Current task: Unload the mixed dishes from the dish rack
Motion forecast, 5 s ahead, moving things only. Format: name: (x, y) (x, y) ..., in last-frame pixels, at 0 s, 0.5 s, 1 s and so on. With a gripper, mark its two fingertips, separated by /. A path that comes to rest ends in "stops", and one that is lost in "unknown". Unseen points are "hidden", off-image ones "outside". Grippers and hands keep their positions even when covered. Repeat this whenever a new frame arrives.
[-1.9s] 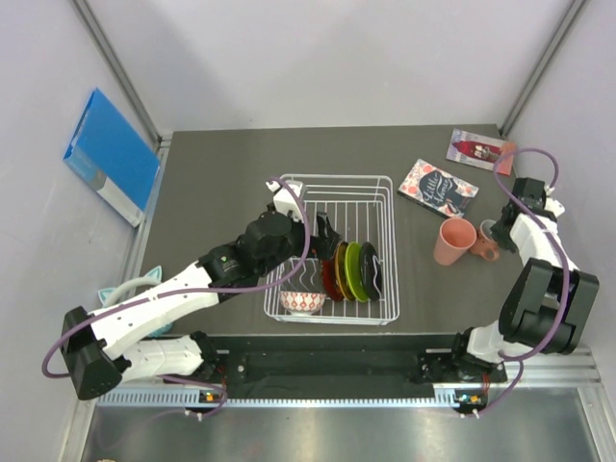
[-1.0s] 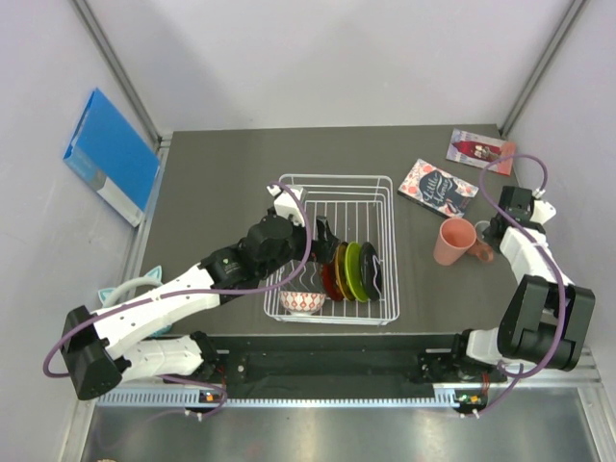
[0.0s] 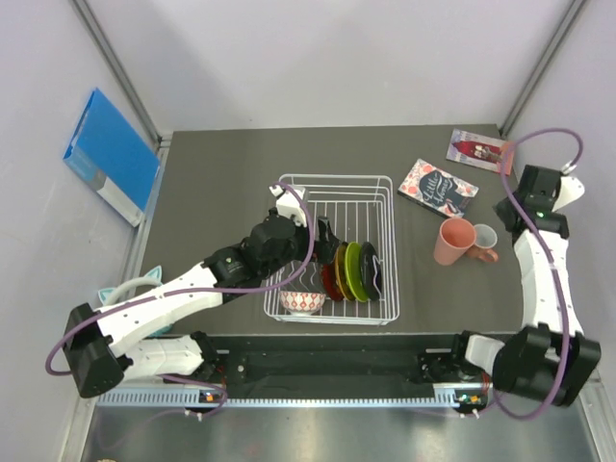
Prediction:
red floral plate: (331, 270) (331, 270) (331, 270) (331, 270) (331, 270) (331, 270) (331, 270) (327, 274) (324, 276) (324, 266) (322, 228)
black plate: (371, 271) (371, 271) (371, 271) (371, 271) (371, 271) (371, 271) (371, 271) (366, 281) (363, 285) stops
red and white patterned bowl: (302, 302) (302, 302) (302, 302) (302, 302) (302, 302) (302, 302) (302, 302) (294, 297) stops
robot's left gripper: (307, 233)/(339, 240) (300, 224)/(334, 228) (289, 216)/(325, 219) (287, 208)/(323, 210) (290, 221)/(320, 226) (305, 240)/(322, 245) (312, 254)/(325, 258) (316, 257)/(316, 257) (313, 258)/(313, 258) (310, 249)/(310, 249) (300, 218)/(300, 218)
robot's right gripper: (503, 209)/(510, 218) (417, 141)/(448, 158) (367, 189)/(408, 190) (374, 183)/(414, 185) (362, 191)/(402, 188) (360, 204)/(399, 199) (359, 207)/(397, 202) (359, 209)/(396, 204) (359, 209)/(396, 204) (359, 210)/(397, 205) (365, 204)/(402, 202)

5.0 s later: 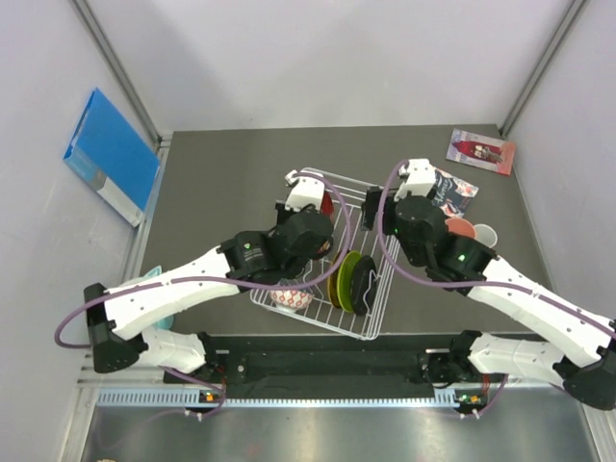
red floral plate: (321, 224) (312, 203) (324, 208) (329, 209) (328, 216) (328, 224) (328, 194) (325, 189) (332, 193) (327, 197) (321, 201)
robot's left gripper: (298, 213)/(298, 213) (287, 196)/(287, 196) (309, 198)/(309, 198) (306, 200)/(306, 200) (295, 198)/(318, 197) (297, 197)/(319, 196) (259, 190)/(283, 183) (267, 196)/(289, 189) (257, 193)/(277, 184) (295, 204)/(312, 200) (306, 201)/(306, 201)
robot's right gripper: (365, 203)/(401, 201) (365, 191)/(387, 191) (354, 188)/(368, 186) (356, 211)/(359, 211) (356, 213)/(356, 213) (355, 220)/(356, 220) (359, 191)/(359, 191) (352, 188)/(352, 188) (359, 193)/(360, 194) (354, 194)/(354, 195) (353, 201)/(353, 202)

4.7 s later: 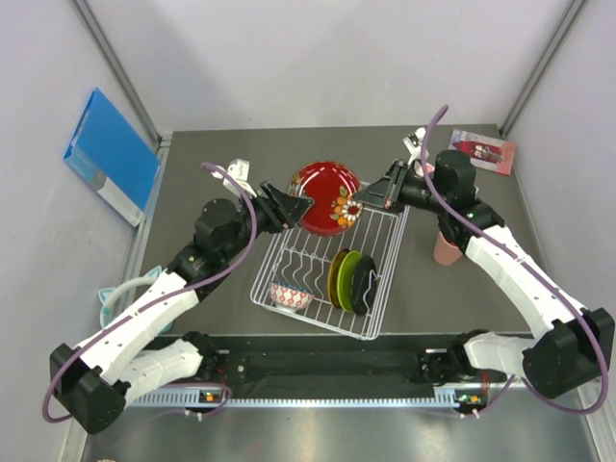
red floral plate: (325, 198) (317, 203) (274, 180) (230, 161) (224, 174) (224, 184) stops
robot's left gripper: (298, 202)/(311, 199) (304, 203)/(304, 203) (252, 167)/(253, 167) (214, 172)/(215, 171) (208, 179)/(209, 178) (204, 196)/(218, 179) (195, 185)/(212, 160) (240, 211)/(264, 195) (243, 218)/(268, 205) (263, 223)/(273, 219) (264, 230)/(277, 225)
robot's right gripper: (353, 196)/(353, 196) (349, 205)/(356, 207) (361, 193)/(383, 194) (371, 215)/(396, 212) (372, 222)/(397, 219) (370, 222)/(395, 220) (370, 223)/(396, 222) (374, 242)/(402, 245) (374, 251)/(402, 254) (383, 253)/(390, 253) (384, 250)/(387, 250)

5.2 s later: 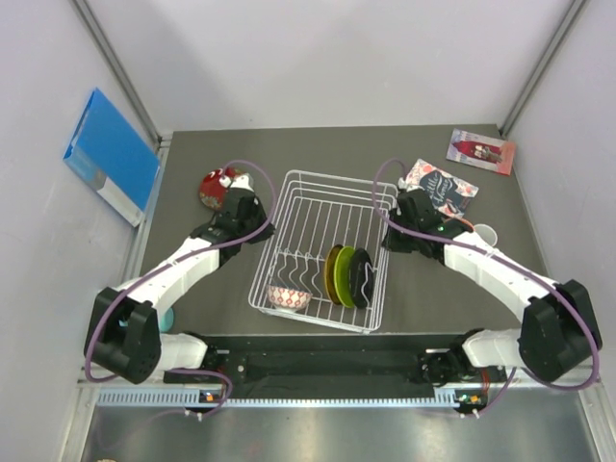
white wire dish rack: (323, 250) (333, 238) (342, 231) stops
black plate: (361, 278) (370, 260) (377, 253) (378, 254) (378, 254) (378, 254) (378, 254) (378, 254) (378, 252) (377, 231) (371, 235)
lime green plate: (346, 277) (357, 260) (364, 253) stops
dark yellow plate: (336, 274) (347, 259) (354, 252) stops
red and white patterned bowl: (290, 298) (303, 289) (310, 280) stops
robot's left gripper: (272, 229)/(272, 229) (276, 226)/(276, 226) (285, 218)/(288, 217) (279, 225)/(307, 218) (255, 202)/(287, 192) (263, 206)/(294, 197) (266, 213)/(296, 206) (267, 219)/(297, 212) (267, 223)/(296, 216) (269, 223)/(298, 216) (268, 213)/(298, 207)
robot's right gripper: (383, 244)/(386, 244) (387, 221)/(387, 221) (394, 218)/(397, 219) (385, 207)/(403, 210) (386, 193)/(420, 198) (384, 224)/(418, 224) (375, 245)/(394, 243) (364, 257)/(377, 254) (371, 255)/(372, 255) (370, 245)/(370, 245) (369, 234)/(369, 234)

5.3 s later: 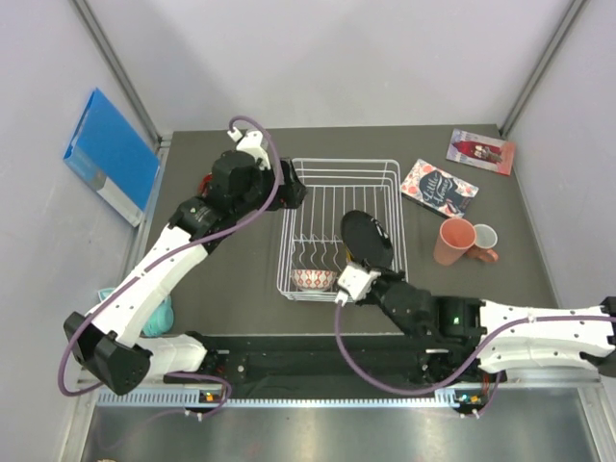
black plate: (367, 240) (358, 239) (341, 239) (329, 244) (326, 245) (304, 204) (246, 174) (225, 176) (224, 178) (223, 182) (223, 190)
robot's left gripper: (276, 191)/(306, 190) (296, 229)/(319, 235) (292, 218)/(315, 227) (304, 221)/(315, 227) (313, 229)/(313, 229) (294, 202)/(295, 202) (215, 169)/(215, 169) (206, 185)/(206, 184) (209, 181)/(210, 181) (207, 183)/(207, 183) (201, 201)/(214, 181)
robot's right gripper: (365, 259)/(365, 259) (362, 261)/(362, 261) (343, 260)/(344, 259) (334, 266)/(334, 266) (328, 267)/(329, 265) (332, 256)/(359, 231) (381, 222)/(423, 207) (362, 240)/(403, 221) (354, 242)/(394, 222) stops

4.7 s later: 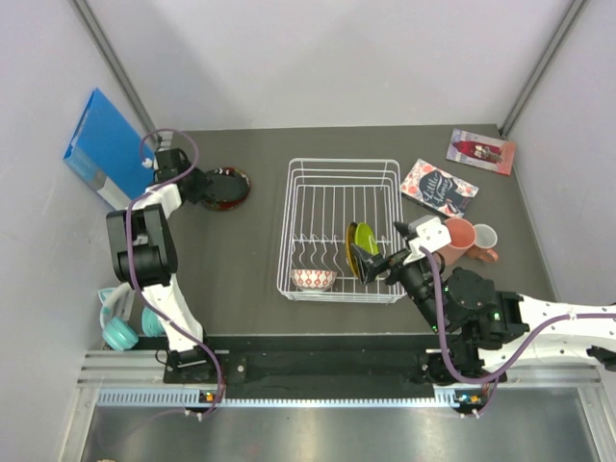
lime green plate: (366, 251) (366, 251) (366, 251) (366, 251) (366, 251) (366, 251) (366, 251) (366, 249) (367, 240) (372, 221) (372, 227)
red and white patterned bowl: (313, 279) (313, 279) (313, 279) (313, 279) (313, 279) (313, 279) (313, 279) (316, 279) (321, 279) (326, 278) (326, 278)
robot's left gripper: (204, 192)/(212, 181) (196, 203)/(212, 180) (186, 189)/(203, 163) (240, 197)/(265, 178) (236, 200)/(262, 183) (236, 201)/(263, 184) (238, 207)/(264, 190) (240, 211)/(266, 195) (245, 212)/(270, 196) (248, 214)/(274, 198) (264, 195)/(289, 185)
robot's right gripper: (354, 242)/(394, 222) (349, 245)/(388, 224) (353, 225)/(390, 213) (350, 248)/(380, 235) (349, 248)/(371, 239) (351, 243)/(374, 234) (354, 249)/(372, 242) (358, 249)/(359, 249) (360, 245)/(361, 245) (367, 227)/(367, 227) (368, 249)/(368, 248)

